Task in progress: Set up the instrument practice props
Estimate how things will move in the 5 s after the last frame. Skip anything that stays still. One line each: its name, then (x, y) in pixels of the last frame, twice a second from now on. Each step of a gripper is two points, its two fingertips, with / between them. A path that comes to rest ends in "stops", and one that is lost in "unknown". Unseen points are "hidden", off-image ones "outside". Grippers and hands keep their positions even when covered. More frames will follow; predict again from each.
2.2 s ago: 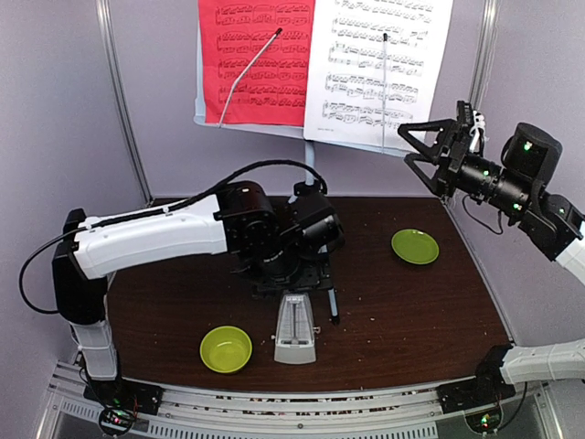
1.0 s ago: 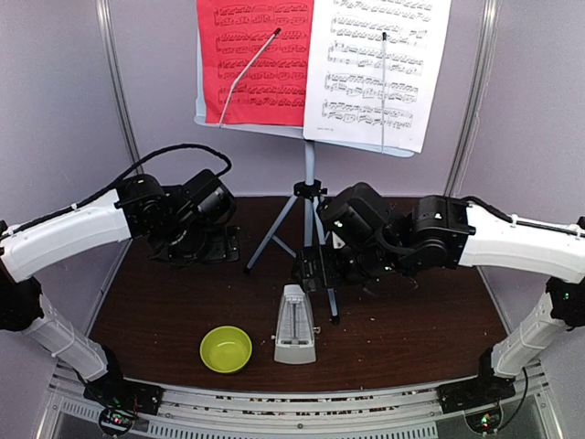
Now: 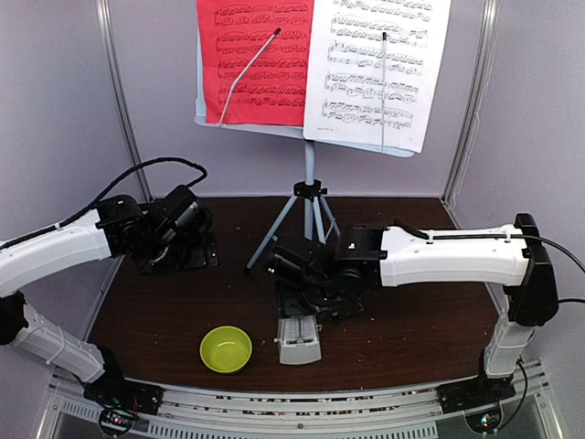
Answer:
white metronome: (298, 330) (312, 322) (315, 312) (313, 311) (312, 313) (312, 315) (311, 315) (309, 308) (296, 299) (297, 316) (293, 316)
clear plastic metronome cover: (298, 321) (318, 311) (329, 304) (331, 305) (331, 308) (331, 310) (331, 310) (326, 301) (307, 291) (303, 306) (298, 306)
robot's left gripper: (175, 262)/(214, 254) (194, 261)/(232, 264) (226, 282)/(251, 304) (260, 312)/(275, 346) (270, 313)/(283, 344) (276, 312)/(287, 338) (276, 312)/(287, 338) (248, 283)/(271, 312) (230, 271)/(259, 289) (224, 272)/(254, 290) (227, 276)/(256, 297)
robot's right gripper: (283, 303)/(313, 300) (307, 294)/(332, 291) (321, 283)/(342, 281) (321, 281)/(338, 277) (323, 284)/(338, 279) (323, 286)/(337, 282) (322, 287)/(337, 282) (319, 283)/(336, 278) (290, 270)/(313, 265) (283, 291)/(307, 283) (270, 283)/(308, 271)

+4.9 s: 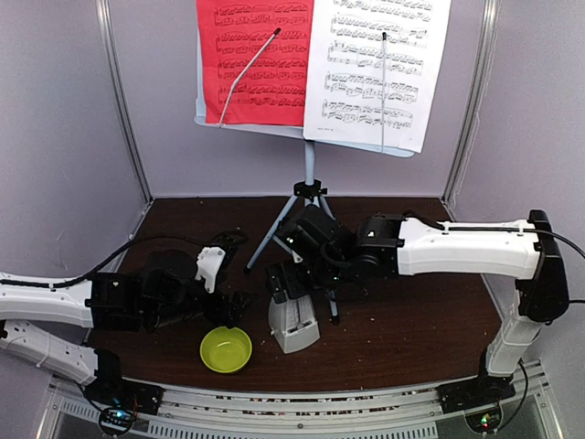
white metronome: (293, 316) (293, 316) (293, 316) (288, 320) (283, 322) (278, 325) (274, 324) (278, 302) (282, 280) (285, 276) (287, 276)
clear plastic metronome cover: (298, 306) (298, 306) (297, 307) (289, 311) (282, 314) (275, 316) (269, 318) hidden hidden hidden hidden
robot's left gripper: (227, 275)/(256, 296) (231, 279)/(257, 300) (235, 277)/(261, 298) (235, 253)/(267, 268) (243, 268)/(281, 283) (255, 294)/(290, 305) (259, 298)/(285, 305) (254, 272)/(281, 281) (269, 246)/(297, 264) (272, 245)/(298, 266) (276, 245)/(302, 267)
robot's right gripper: (269, 285)/(307, 274) (323, 287)/(343, 278) (321, 301)/(327, 298) (302, 318)/(307, 314) (295, 331)/(301, 326) (318, 315)/(330, 308) (319, 316)/(339, 302) (319, 308)/(348, 288) (310, 299)/(326, 289) (310, 296)/(324, 287) (309, 290)/(320, 284)

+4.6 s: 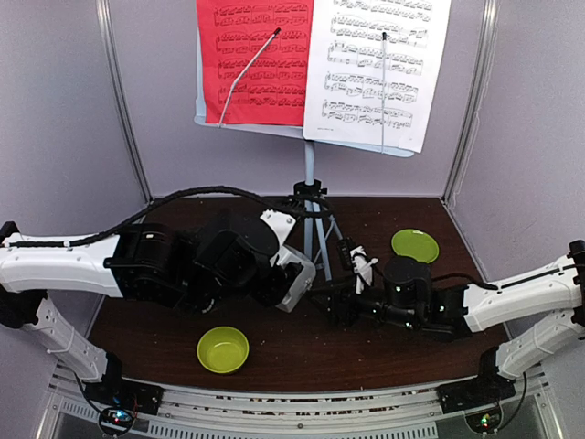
white metronome: (285, 276) (288, 275) (287, 273) (286, 272) (286, 276) (286, 281) (288, 295) (292, 313) (295, 327) stops
robot's left gripper: (272, 246)/(298, 267) (277, 245)/(303, 267) (278, 242)/(303, 264) (278, 241)/(303, 263) (275, 242)/(301, 264) (273, 246)/(299, 266) (278, 267)/(301, 283) (289, 289)/(307, 307) (293, 287)/(317, 313) (271, 285)/(292, 309) (280, 283)/(297, 301)
robot's right gripper: (308, 294)/(323, 286) (310, 289)/(319, 285) (313, 286)/(313, 286) (313, 283)/(313, 283) (308, 283)/(308, 283) (310, 285)/(312, 286) (326, 293)/(338, 289) (335, 291)/(356, 283) (330, 274)/(353, 268) (310, 270)/(334, 264) (295, 283)/(318, 279)

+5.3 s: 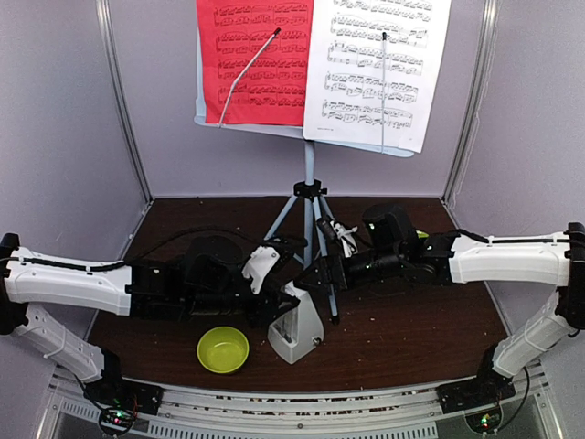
clear plastic metronome cover: (284, 319) (284, 319) (280, 318) (261, 303) (205, 275) (189, 282) (196, 292) (200, 295) (200, 295) hidden hidden
robot's left gripper: (284, 287)/(296, 300) (284, 290)/(295, 303) (278, 293)/(289, 307) (259, 286)/(270, 299) (190, 234)/(205, 238) (178, 253)/(192, 256) (182, 259)/(214, 263) (177, 242)/(210, 245) (191, 252)/(219, 263) (233, 276)/(256, 295) (261, 283)/(280, 300)

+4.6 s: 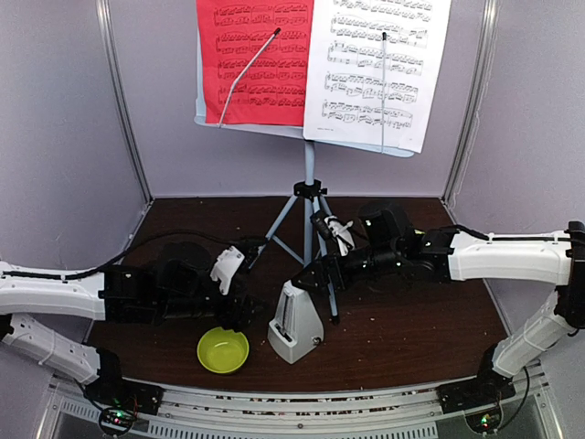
white metronome: (295, 327) (295, 327) (295, 327) (295, 327) (295, 327) (298, 327) (298, 326) (298, 326) (298, 326) (292, 320) (285, 312)
robot's left gripper: (247, 286)/(268, 305) (264, 283)/(283, 299) (270, 285)/(287, 302) (270, 285)/(286, 301) (271, 286)/(287, 302) (277, 291)/(292, 308) (259, 284)/(277, 304) (244, 281)/(260, 294) (240, 286)/(257, 297) (237, 284)/(253, 295) (238, 290)/(254, 300)
robot's right gripper: (294, 283)/(317, 270) (294, 283)/(317, 270) (294, 283)/(317, 269) (293, 284)/(317, 270) (293, 284)/(317, 270) (293, 284)/(317, 270) (296, 283)/(320, 268) (330, 313)/(349, 299) (317, 340)/(332, 332) (314, 330)/(328, 322) (307, 308)/(320, 301)

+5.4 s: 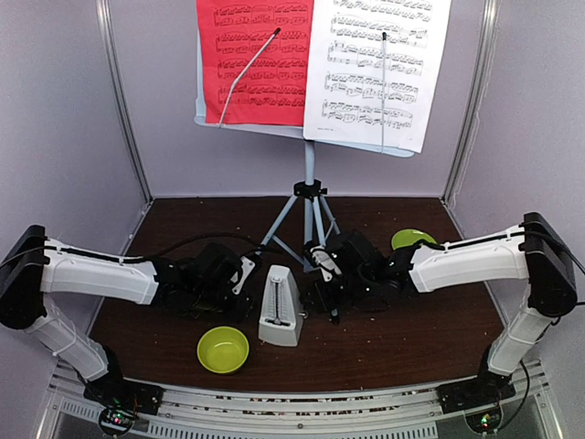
white metronome: (281, 309) (282, 308) (286, 309) (288, 309) (289, 309) stops
robot's left gripper: (242, 298)/(256, 308) (249, 302)/(262, 312) (255, 293)/(268, 304) (255, 295)/(269, 305) (256, 294)/(269, 305) (257, 293)/(270, 304) (257, 292)/(270, 303) (255, 288)/(270, 301) (247, 277)/(264, 289) (209, 258)/(227, 265) (174, 209)/(194, 212)
robot's right gripper: (301, 301)/(314, 294) (302, 293)/(326, 280) (283, 292)/(308, 276) (283, 287)/(300, 277) (285, 290)/(300, 280) (292, 295)/(303, 287) (292, 301)/(311, 286) (290, 285)/(313, 270) (325, 279)/(349, 265) (370, 258)/(397, 249) (391, 212)/(421, 208)

